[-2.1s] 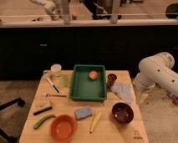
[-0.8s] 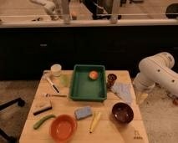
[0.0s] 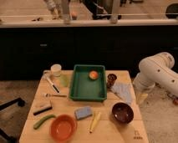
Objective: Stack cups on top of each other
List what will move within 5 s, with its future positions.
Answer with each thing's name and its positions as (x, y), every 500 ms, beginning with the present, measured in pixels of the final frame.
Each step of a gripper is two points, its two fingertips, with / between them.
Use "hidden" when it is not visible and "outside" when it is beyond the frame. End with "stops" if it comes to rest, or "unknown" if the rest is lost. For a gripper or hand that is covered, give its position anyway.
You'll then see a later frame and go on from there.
robot's right gripper: (138, 104)/(133, 84) (138, 104)/(133, 84) (138, 104)/(133, 84) (138, 104)/(132, 84) (130, 108)/(119, 88) (121, 111)/(108, 93) (111, 113)/(97, 96) (112, 113)/(97, 96) (108, 110)/(94, 94) (98, 104)/(83, 89) (92, 100)/(78, 87)

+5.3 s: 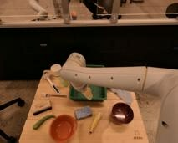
robot's right gripper: (90, 99)/(76, 87) (90, 99)/(76, 87) (89, 99)/(74, 86) (76, 97)/(62, 84) (69, 98)/(58, 84) (66, 99)/(57, 85) (66, 99)/(58, 85) (65, 98)/(60, 82) (59, 96)/(56, 80) (59, 96)/(56, 81) (61, 94)/(58, 80)

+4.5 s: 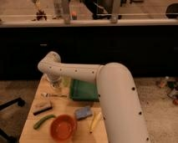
robot's right gripper: (59, 96)/(56, 81) (61, 94)/(58, 80) (62, 94)/(62, 80) (62, 94)/(62, 80) (61, 94)/(64, 80) (58, 95)/(61, 80) (57, 95)/(58, 80) (60, 92)/(61, 78) (61, 93)/(63, 79) (62, 93)/(63, 82) (62, 89)/(62, 85)

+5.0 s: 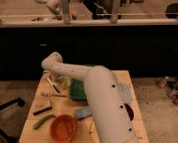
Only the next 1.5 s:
light green cup: (63, 83) (63, 83) (61, 79) (61, 78)
robot's right gripper: (62, 89)/(62, 85) (62, 86)/(62, 85) (60, 84)/(60, 83) (59, 83)/(59, 82)

